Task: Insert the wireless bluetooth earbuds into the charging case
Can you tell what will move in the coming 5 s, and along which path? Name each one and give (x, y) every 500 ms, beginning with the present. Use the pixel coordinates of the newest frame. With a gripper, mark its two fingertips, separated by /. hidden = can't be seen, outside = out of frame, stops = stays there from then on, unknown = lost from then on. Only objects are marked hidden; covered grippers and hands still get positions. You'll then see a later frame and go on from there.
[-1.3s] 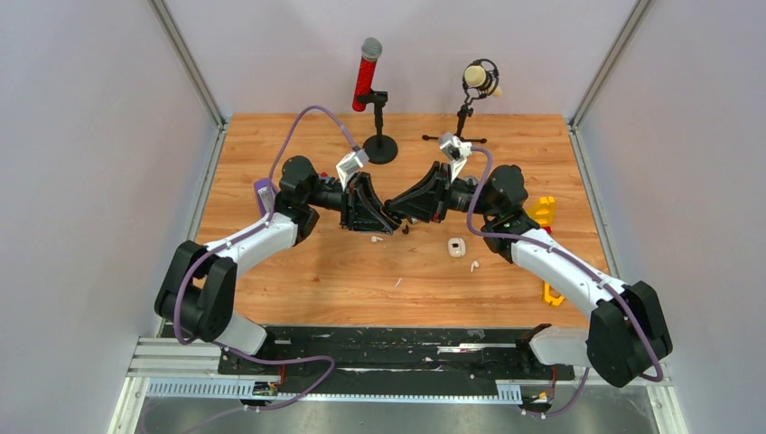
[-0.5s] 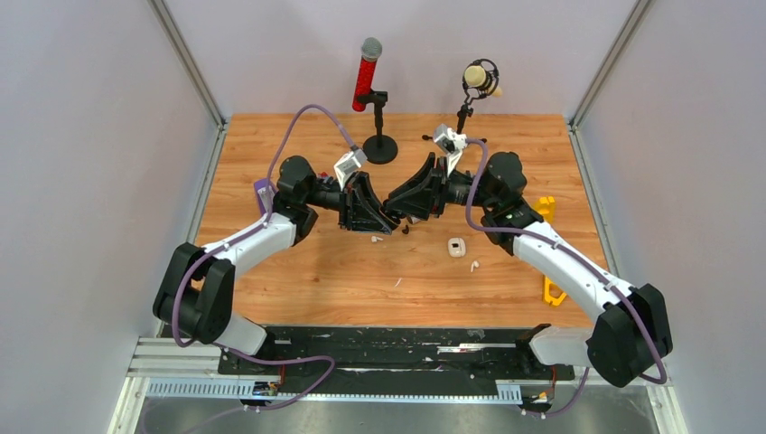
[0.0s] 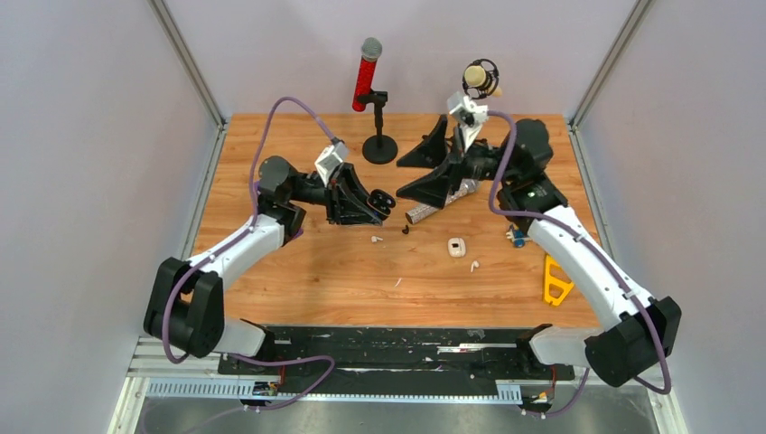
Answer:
black charging case: (382, 201) (369, 200) (356, 199) (344, 198) (343, 199) (343, 200) (343, 201) (342, 201) (342, 201) (342, 201) (344, 209)
robot's left gripper: (385, 213)/(382, 220) (352, 196)/(351, 204) (350, 196)/(351, 201) (348, 210)/(349, 215) stops
robot's right gripper: (397, 190)/(396, 162) (406, 215)/(414, 187) (400, 232)/(416, 215) (407, 234)/(425, 225) (399, 242)/(415, 233) (401, 242)/(414, 228) (400, 239)/(410, 226) (400, 234)/(408, 224) (401, 236)/(408, 227) (402, 234)/(407, 228) (405, 221)/(410, 217)

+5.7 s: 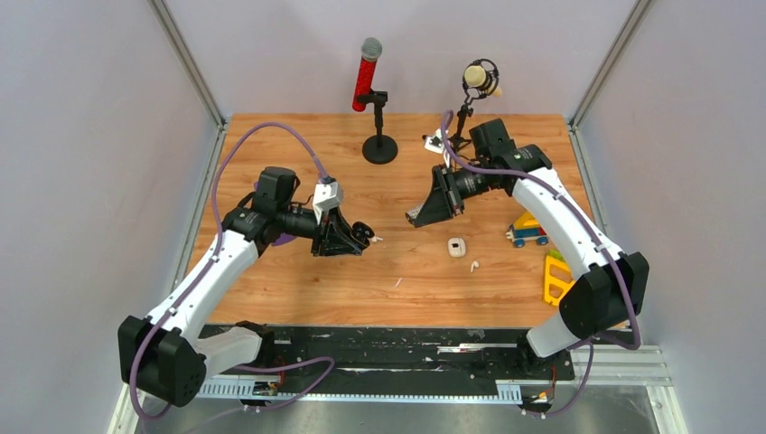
black charging case: (363, 233) (366, 240) (370, 248) (372, 253) (372, 255) stops
robot's left gripper: (363, 244)/(362, 251) (367, 254)/(366, 261) (369, 261)/(368, 269) (370, 265)/(369, 272) stops
robot's right gripper: (414, 223)/(415, 221) (398, 254)/(399, 252) (388, 262)/(389, 261) (385, 268)/(386, 267) (383, 268)/(385, 267) (381, 269)/(383, 268) (380, 269)/(382, 268) (377, 268)/(379, 267) stops

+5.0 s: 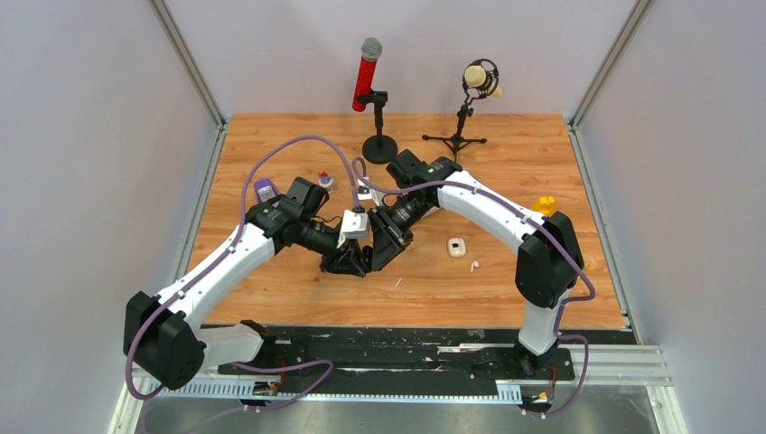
black charging case: (366, 255) (364, 253) (365, 248) (365, 246) (363, 242) (360, 235) stops
robot's left gripper: (367, 268)/(366, 275) (366, 264)/(365, 272) (368, 260)/(366, 268) (368, 258)/(366, 265) (361, 244)/(358, 251) stops
robot's right gripper: (373, 269)/(376, 267) (370, 267)/(376, 264) (372, 262)/(380, 258) (379, 257)/(384, 250) (388, 244)/(391, 227) (382, 217)/(388, 193) (366, 223)/(370, 205) (363, 235)/(365, 217) (362, 232)/(366, 213) (362, 232)/(363, 213) (375, 238)/(377, 214)

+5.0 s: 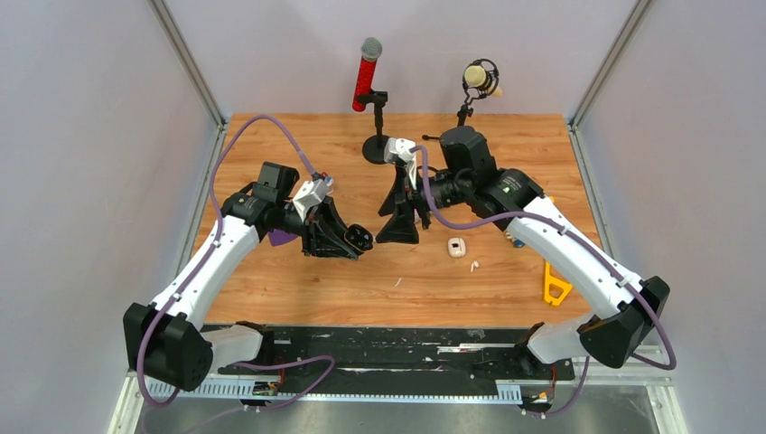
robot's right gripper: (376, 238)/(378, 214) (373, 246)/(376, 221) (373, 249)/(377, 223) (394, 240)/(392, 218) (377, 258)/(372, 244) (376, 253)/(373, 241) (376, 242)/(374, 233) (374, 253)/(371, 246) stops

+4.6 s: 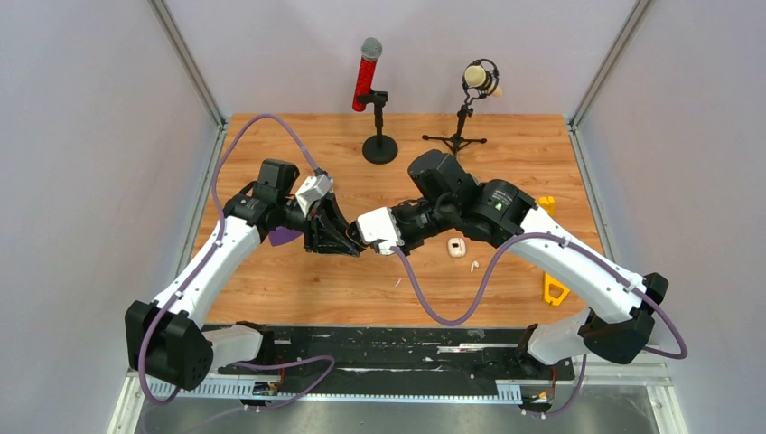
black charging case: (357, 233) (357, 234) hidden (359, 235) (359, 236) (359, 237) (369, 219) (377, 204) stops
robot's left gripper: (363, 245)/(359, 252) (363, 246)/(359, 253) (362, 247)/(359, 254) (362, 248)/(358, 255) (362, 248)/(358, 255) (363, 244)/(360, 251) (376, 215)/(378, 217) (378, 213)/(383, 213) (375, 204)/(395, 203) (362, 188)/(386, 192) (341, 155)/(363, 183)
robot's right gripper: (371, 246)/(369, 240) (372, 248)/(370, 243) (369, 251)/(367, 246) (382, 220)/(381, 210) (369, 223)/(369, 211) (376, 248)/(371, 229) (414, 210)/(420, 190) (455, 211)/(468, 190) (460, 217)/(482, 185) (463, 246)/(484, 223) (451, 250)/(471, 235)

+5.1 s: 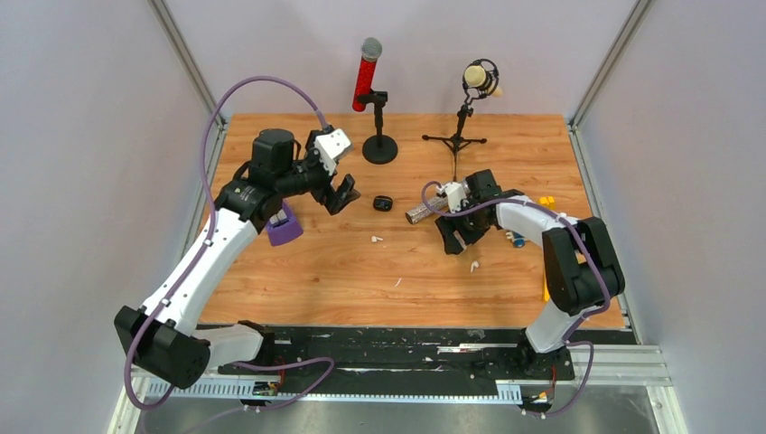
white charging case: (456, 247) (450, 251) (437, 208) (415, 227) (413, 220) (412, 221) (413, 223) (415, 223) (417, 224) (420, 224) hidden
robot's left gripper: (339, 165)/(360, 193) (348, 187)/(365, 214) (381, 195)/(392, 210) (405, 211)/(407, 223) (411, 225)/(413, 236) (414, 231)/(414, 239) stops
robot's right gripper: (447, 251)/(464, 238) (447, 254)/(455, 247) (436, 218)/(441, 205) (415, 238)/(417, 221) (411, 231)/(415, 214) (410, 234)/(413, 217) (409, 237)/(412, 220) (411, 237)/(414, 220) (412, 238)/(415, 220) (417, 240)/(421, 211) (423, 254)/(425, 225)

